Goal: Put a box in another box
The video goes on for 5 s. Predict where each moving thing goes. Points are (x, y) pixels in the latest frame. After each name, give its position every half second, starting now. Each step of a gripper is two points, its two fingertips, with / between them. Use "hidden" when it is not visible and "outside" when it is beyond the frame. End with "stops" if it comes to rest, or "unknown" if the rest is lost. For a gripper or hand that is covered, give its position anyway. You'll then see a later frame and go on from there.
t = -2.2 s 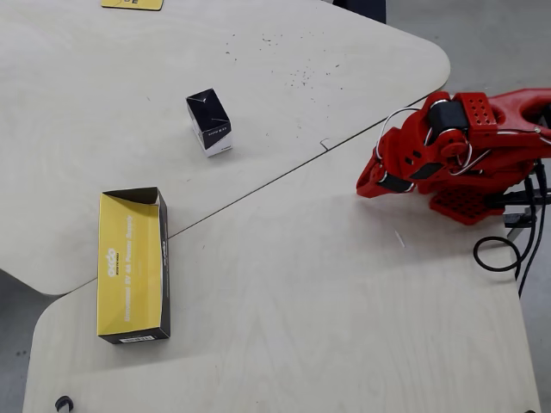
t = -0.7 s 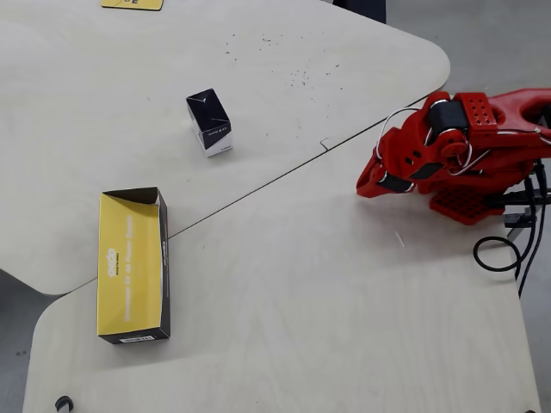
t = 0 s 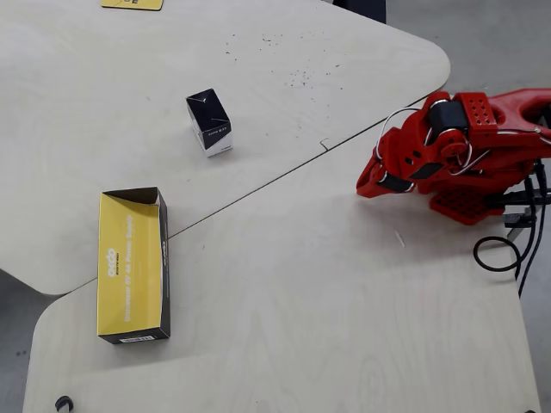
small black and white box: (209, 123) (209, 123) (209, 123) (209, 123) (209, 123) (209, 123) (209, 125) (208, 125) (204, 121) (197, 110) (189, 99)
gripper: (358, 191)/(358, 191) (358, 191)/(358, 191) (359, 191)/(359, 191) (315, 130)/(302, 139) (239, 96)/(191, 104) (234, 107)/(184, 125) (224, 107)/(178, 127) (227, 103)/(182, 122) (226, 116)/(186, 135) (217, 113)/(193, 124) (210, 96)/(185, 104)

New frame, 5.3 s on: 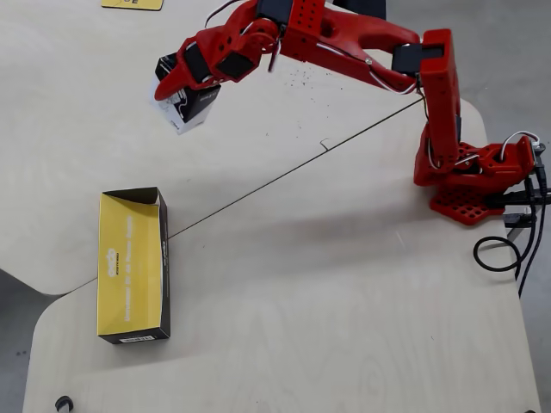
small black and white box: (184, 93) (168, 176) (153, 239) (141, 240) (140, 246) (136, 268) (132, 289) stops
gripper: (185, 89)/(159, 97) (165, 170)/(141, 183) (153, 242)/(126, 252) (139, 235)/(112, 243) (142, 237)/(108, 248) (155, 232)/(109, 253) (242, 160)/(223, 180) (321, 148)/(321, 148) (343, 163)/(343, 163) (347, 161)/(347, 161) (358, 164)/(358, 164)

